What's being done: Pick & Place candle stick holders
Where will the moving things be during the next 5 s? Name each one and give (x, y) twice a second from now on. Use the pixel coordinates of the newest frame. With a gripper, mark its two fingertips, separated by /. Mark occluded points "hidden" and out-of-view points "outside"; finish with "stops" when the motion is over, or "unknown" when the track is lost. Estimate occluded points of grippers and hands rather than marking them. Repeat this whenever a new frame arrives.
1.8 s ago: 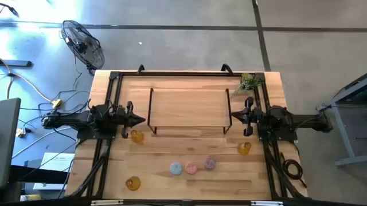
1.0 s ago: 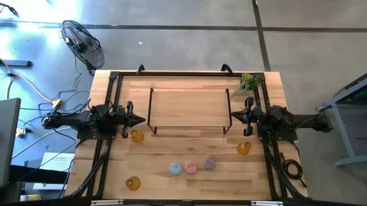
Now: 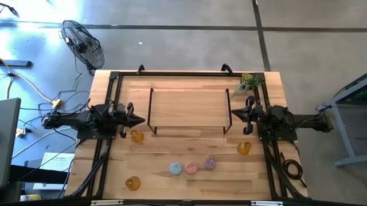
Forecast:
robot's left gripper: (145, 121)/(145, 121) (146, 116)/(146, 116) (145, 108)/(145, 113) (136, 107)/(133, 115) (131, 103)/(131, 112) (128, 121)/(129, 129) (130, 123)/(132, 131) (131, 123)/(132, 131) (130, 124)/(132, 132) (130, 123)/(132, 132) (128, 124)/(134, 134)
robot's right gripper: (232, 111)/(232, 111) (232, 108)/(233, 107) (232, 109)/(233, 104) stops

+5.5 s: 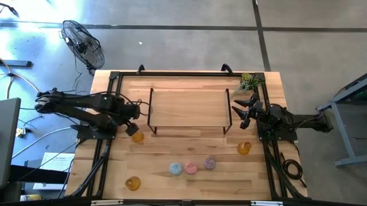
robot's left gripper: (126, 122)/(134, 131) (132, 128)/(136, 140) (132, 126)/(136, 138) (132, 125)/(136, 138) (130, 127)/(134, 139) (131, 126)/(136, 138) (132, 125)/(137, 137) (131, 128)/(134, 139) (132, 130)/(135, 137) stops

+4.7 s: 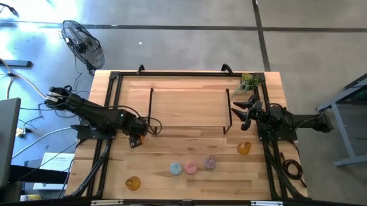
amber glass candlestick holder: (137, 137) (137, 137) hidden hidden hidden hidden (161, 109) (161, 103) (162, 93) (163, 95) (161, 96)
robot's left gripper: (135, 130)/(137, 137) (135, 131)/(137, 136) (135, 132)/(137, 137) (130, 134)/(131, 140) (130, 130)/(132, 136) (136, 117)/(138, 124) (151, 109)/(151, 116) (158, 98)/(158, 105) (159, 87)/(160, 92) (161, 89)/(162, 94) (160, 91)/(161, 96)

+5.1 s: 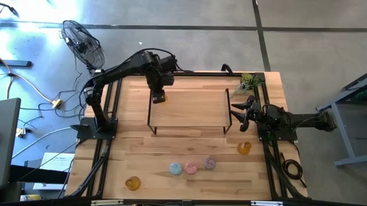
robot's left gripper: (160, 92)/(160, 97) (159, 94)/(160, 99) (159, 95)/(161, 103) (158, 91)/(160, 101) (162, 84)/(164, 94) (167, 86)/(167, 98) (172, 98)/(173, 114) (168, 106)/(174, 120) (173, 129)/(178, 143) (176, 144)/(180, 158) (173, 152)/(177, 165)
robot's right gripper: (229, 111)/(230, 106) (229, 111)/(230, 106) (229, 111)/(230, 106) (229, 111)/(230, 106) (229, 111)/(230, 106) (229, 112)/(230, 106) (229, 116)/(230, 110) (233, 119)/(232, 112) stops

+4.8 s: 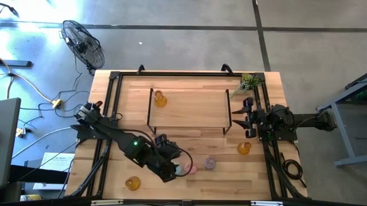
robot's left gripper: (176, 151)/(179, 165) (173, 155)/(176, 168) (175, 160)/(177, 173) (175, 160)/(177, 173) (175, 162)/(176, 175) (175, 164)/(176, 176) stops

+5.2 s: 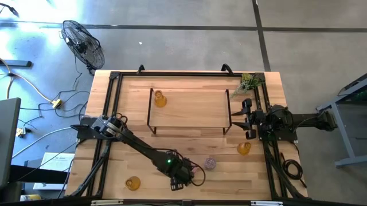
pink glass candle holder: (191, 168) (192, 168) (193, 167) (193, 167) (194, 167) (195, 167) (196, 167) (197, 166) stops
robot's left gripper: (177, 165)/(179, 177) (178, 165)/(180, 177) (178, 165)/(180, 177) (180, 166)/(181, 178) (180, 167)/(182, 179) (182, 168)/(183, 180) (182, 169)/(183, 180) (182, 169)/(183, 180) (183, 169)/(184, 182) (184, 169)/(185, 182) (189, 168)/(188, 182)

